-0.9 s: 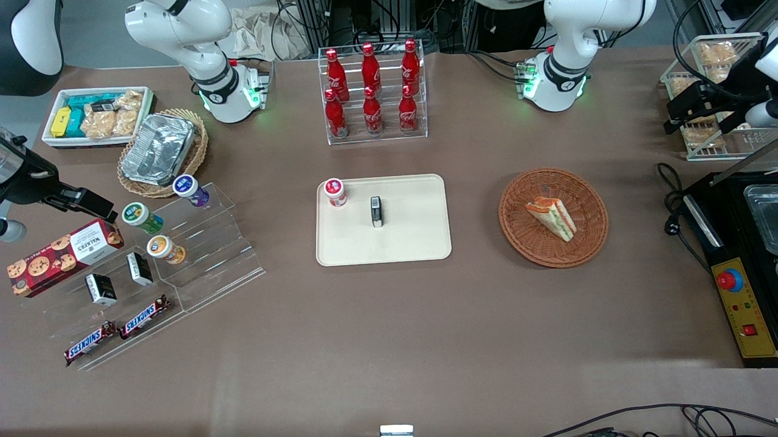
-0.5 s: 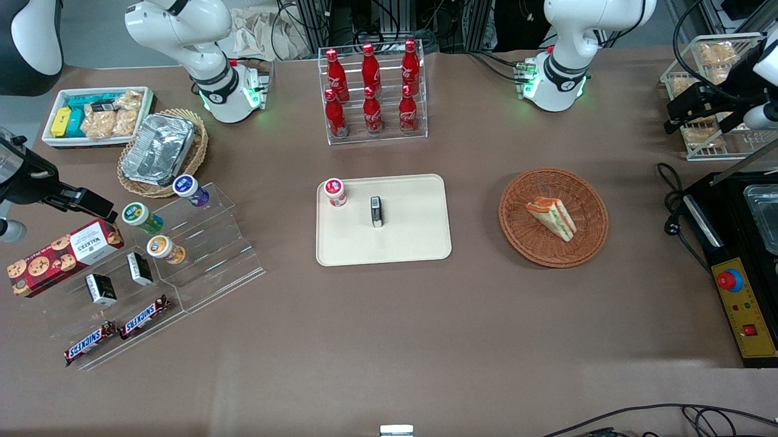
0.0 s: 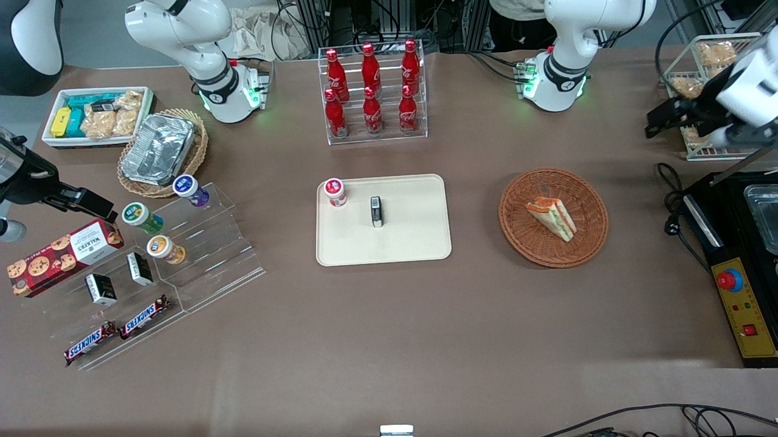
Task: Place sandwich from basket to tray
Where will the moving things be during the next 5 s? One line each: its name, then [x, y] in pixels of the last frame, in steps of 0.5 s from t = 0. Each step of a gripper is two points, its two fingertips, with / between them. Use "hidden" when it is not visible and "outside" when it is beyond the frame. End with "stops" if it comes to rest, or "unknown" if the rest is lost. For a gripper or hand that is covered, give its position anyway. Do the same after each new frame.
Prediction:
wrapped triangular sandwich: [553, 217] [553, 217] [553, 217] [553, 217] [553, 217] [553, 217] [553, 217] [564, 209] [588, 195] [569, 188] [518, 183]
gripper: [649, 133]/[696, 132] [610, 172]/[649, 165] [579, 195]/[609, 181] [567, 213]/[592, 195] [557, 221]/[580, 201] [550, 222]/[572, 201] [550, 216]/[559, 207] [560, 207]/[563, 203] [589, 188]/[593, 186] [568, 179]/[572, 177] [512, 170]/[516, 169]

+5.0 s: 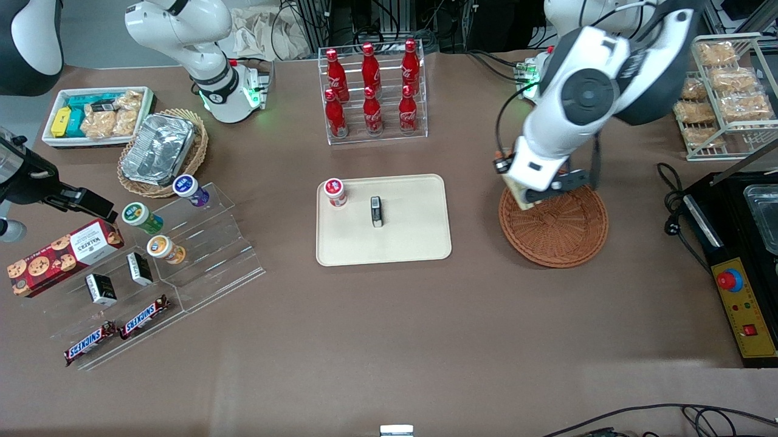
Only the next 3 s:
wrapped triangular sandwich: [520, 182] [487, 194] [454, 206] [432, 213] stops
gripper: [516, 169]/[520, 168] [465, 184]/[469, 183] [439, 197]/[443, 197] [431, 203]/[434, 203] [428, 205]/[449, 205] [482, 196]/[519, 190] [578, 162]/[622, 152]

